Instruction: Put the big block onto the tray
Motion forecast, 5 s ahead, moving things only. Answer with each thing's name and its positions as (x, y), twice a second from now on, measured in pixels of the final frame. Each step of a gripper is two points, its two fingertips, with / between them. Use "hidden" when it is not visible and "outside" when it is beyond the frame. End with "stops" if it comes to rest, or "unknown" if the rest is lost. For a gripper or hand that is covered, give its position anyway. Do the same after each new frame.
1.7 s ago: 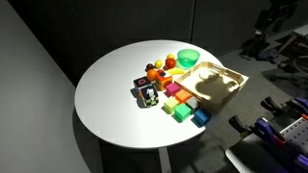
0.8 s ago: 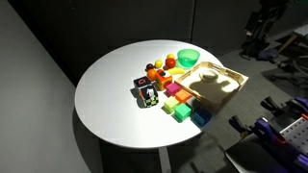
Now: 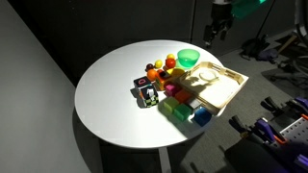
gripper: (222, 40)/(210, 49) (200, 48)/(189, 56) (193, 55)/(183, 63) (193, 55)/(183, 64) (188, 65)/(178, 74) (181, 70)/(172, 79) (179, 73)/(170, 82) (178, 72)/(168, 81) (176, 73)/(166, 81) (174, 74)/(163, 82) (171, 74)/(161, 82)

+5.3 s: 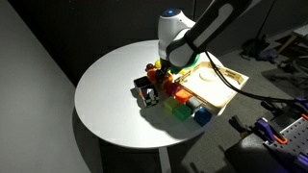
big colorful soft block: (164, 80) (164, 80) (164, 81) (163, 80) (163, 76) (173, 73) (182, 69) (199, 68) (208, 66) (217, 70) (226, 75)
gripper: (171, 74)/(161, 82) (172, 74)/(162, 82) (171, 76)/(164, 82) (169, 77)/(165, 81) (168, 74)/(164, 77) (174, 68)/(171, 71) (187, 65)/(183, 68) (204, 64)/(201, 67) (213, 64)/(210, 66) (217, 63)/(212, 65) (220, 57)/(206, 62)

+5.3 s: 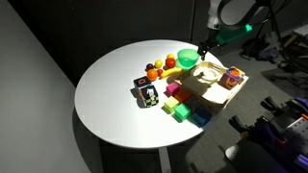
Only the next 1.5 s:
gripper: (217, 54)/(203, 60) (210, 50)/(196, 57) (209, 52)/(196, 59) (215, 48)/(201, 55)

